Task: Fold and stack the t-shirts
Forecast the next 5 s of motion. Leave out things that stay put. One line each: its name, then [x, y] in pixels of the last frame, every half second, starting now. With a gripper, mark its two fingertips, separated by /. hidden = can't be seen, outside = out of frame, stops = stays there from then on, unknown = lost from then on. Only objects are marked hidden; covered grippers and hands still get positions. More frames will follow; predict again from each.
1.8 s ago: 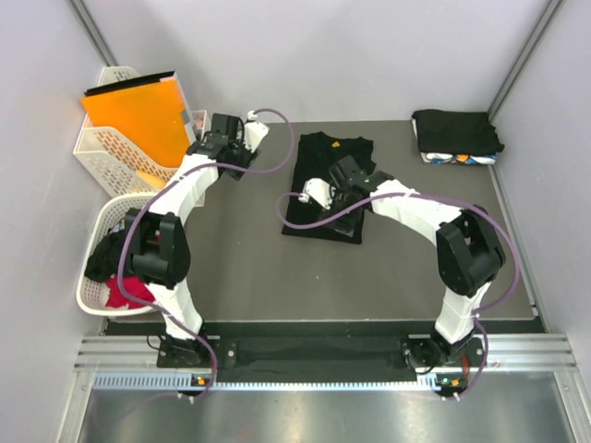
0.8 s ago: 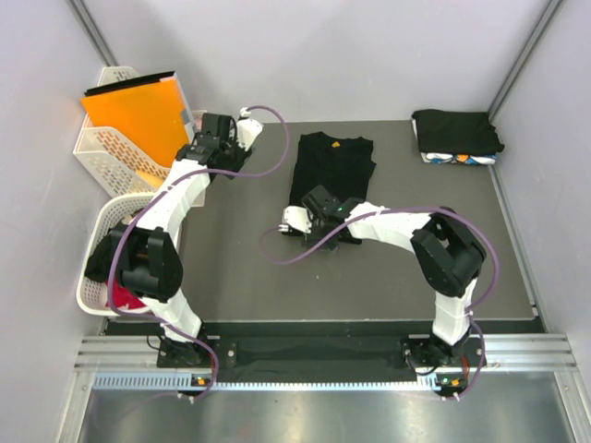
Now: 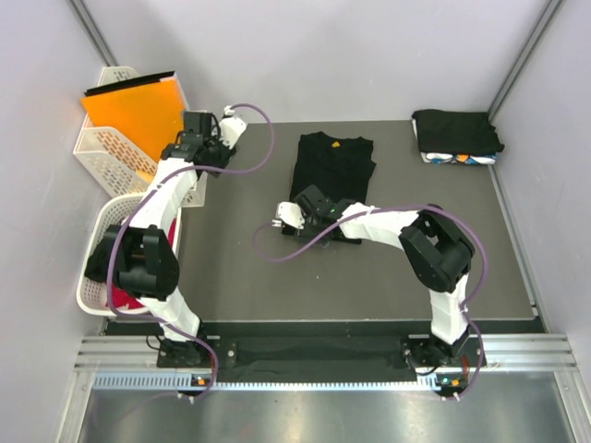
black t-shirt with daisy print: [330, 187] [330, 192] [333, 215] [333, 214] [334, 213] [334, 209] [333, 203] [332, 196] [332, 199] [333, 204] [333, 211]
robot's left gripper: [207, 157]/[219, 167] [199, 148]/[212, 159] [197, 144]/[211, 155] [197, 146]/[211, 157] [197, 146]/[211, 157] [200, 152]/[214, 163] [201, 153]/[215, 163] [204, 156]/[218, 166] [203, 149]/[217, 160] stops
robot's right gripper: [321, 236]/[324, 215] [326, 236]/[326, 234] [336, 263]/[336, 262] [337, 255]/[336, 253] [333, 229]/[332, 227] [335, 208]/[334, 206] [333, 199]/[333, 197] [330, 180]/[330, 179] [332, 196]/[331, 194] [333, 220]/[333, 219] [330, 247]/[329, 245]

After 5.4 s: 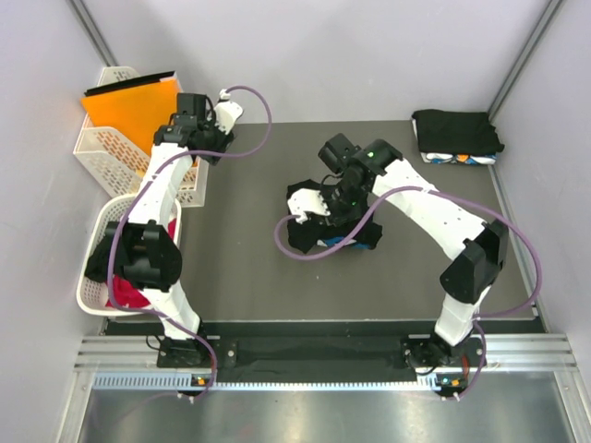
robot's left gripper: [204, 145]/[218, 156] [205, 146]/[220, 158] [208, 150]/[223, 162] [209, 153]/[223, 165] [210, 155]/[224, 166] [222, 161]/[223, 162] [273, 172]/[276, 178] [290, 182]/[296, 190] [292, 168]/[299, 178] [292, 174]/[299, 182] [294, 179]/[296, 182]
robot's right gripper: [335, 223]/[334, 221] [333, 211]/[332, 210] [331, 185]/[331, 184] [330, 180]/[330, 178] [328, 176]/[327, 162] [335, 161]/[335, 161] [369, 170]/[376, 161] [360, 183]/[365, 176] stops

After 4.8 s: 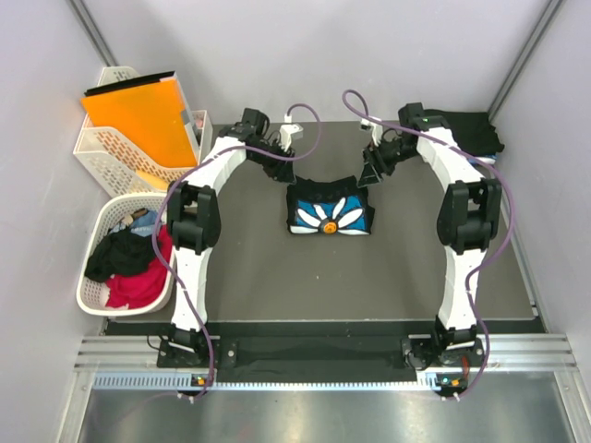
robot's left gripper: [293, 179]/[296, 182] [295, 183]/[295, 183] [296, 183]/[296, 183] [297, 183]/[297, 183] [299, 181]/[299, 181] [299, 178]/[299, 178] [297, 182]/[297, 182] [286, 184]/[295, 195] [272, 159]/[287, 173] [297, 174]/[297, 174] [314, 214]/[314, 214]
robot's right gripper: [358, 185]/[363, 177] [355, 189]/[361, 182] [351, 186]/[357, 181] [356, 184]/[356, 184] [362, 176]/[362, 176] [367, 178]/[367, 178] [367, 184]/[368, 183] [364, 191]/[374, 183] [366, 181]/[381, 169] [361, 187]/[361, 187] [353, 211]/[353, 211]

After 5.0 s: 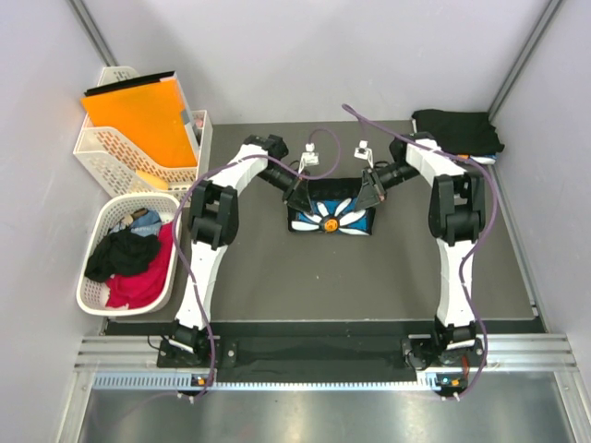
robot's left gripper: [314, 214]/[314, 214] [312, 220]/[312, 220] [311, 227]/[311, 227] [309, 223]/[309, 223] [306, 210]/[306, 210] [302, 222]/[302, 222] [302, 216]/[302, 216] [302, 194]/[302, 194] [305, 185]/[305, 185] [297, 184]/[297, 184] [293, 185]/[293, 185]
robot's right gripper: [353, 211]/[353, 211] [344, 226]/[344, 226] [344, 227]/[344, 227] [345, 227]/[345, 227] [346, 207]/[346, 207] [354, 214]/[354, 214] [356, 210]/[356, 210] [354, 189]/[354, 189] [351, 187]/[351, 187] [352, 182]/[352, 182] [354, 182]/[354, 182]

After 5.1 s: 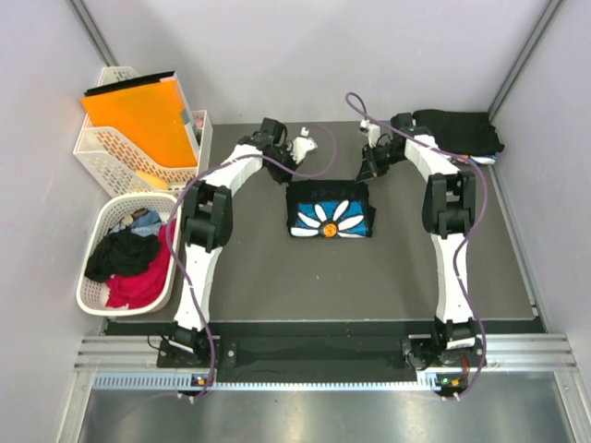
robot's left gripper: [290, 180]/[290, 180] [249, 129]/[256, 135] [202, 151]/[230, 176] [198, 155]/[226, 180] [194, 160]/[223, 184] [188, 158]/[219, 180] [186, 158]/[217, 180] [180, 154]/[211, 176] [176, 149]/[207, 171] [174, 143]/[205, 165] [177, 142]/[207, 165]
robot's right gripper: [357, 180]/[357, 180] [381, 145]/[386, 140] [392, 186]/[409, 163] [376, 206]/[391, 181] [349, 205]/[361, 171] [347, 250]/[346, 218] [339, 250]/[338, 220] [329, 243]/[330, 214] [328, 237]/[330, 208] [334, 232]/[335, 218] [338, 226]/[338, 226]

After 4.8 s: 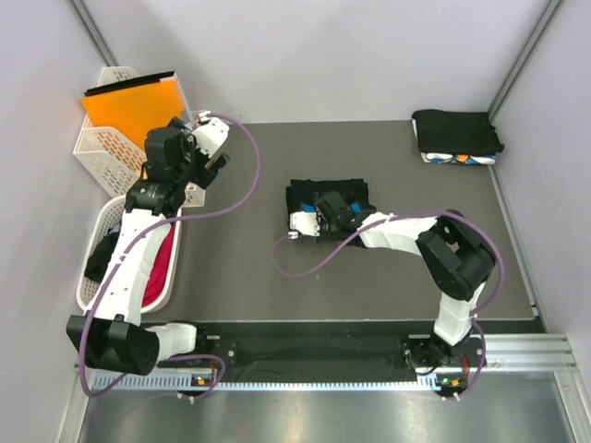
black t-shirt with daisy print: [330, 209] [347, 201] [382, 174] [422, 132] [451, 88] [473, 75] [487, 87] [476, 87] [466, 105] [454, 128] [456, 130]
robot's left gripper: [176, 143]/[206, 165] [182, 142]/[212, 165] [187, 142]/[216, 165] [190, 144]/[219, 167] [191, 145]/[220, 168] [192, 147]/[221, 169] [195, 140]/[224, 161] [201, 138]/[228, 159] [204, 139]/[231, 161] [208, 142]/[233, 163] [206, 136]/[232, 158]
robot's right gripper: [335, 225]/[335, 224] [353, 211]/[352, 210] [390, 163]/[390, 162] [422, 113]/[422, 112] [457, 59]/[457, 58] [478, 68]/[479, 67] [486, 83]/[486, 83] [480, 66]/[480, 65] [487, 51]/[487, 50] [454, 126]/[454, 125] [451, 138]/[452, 137]

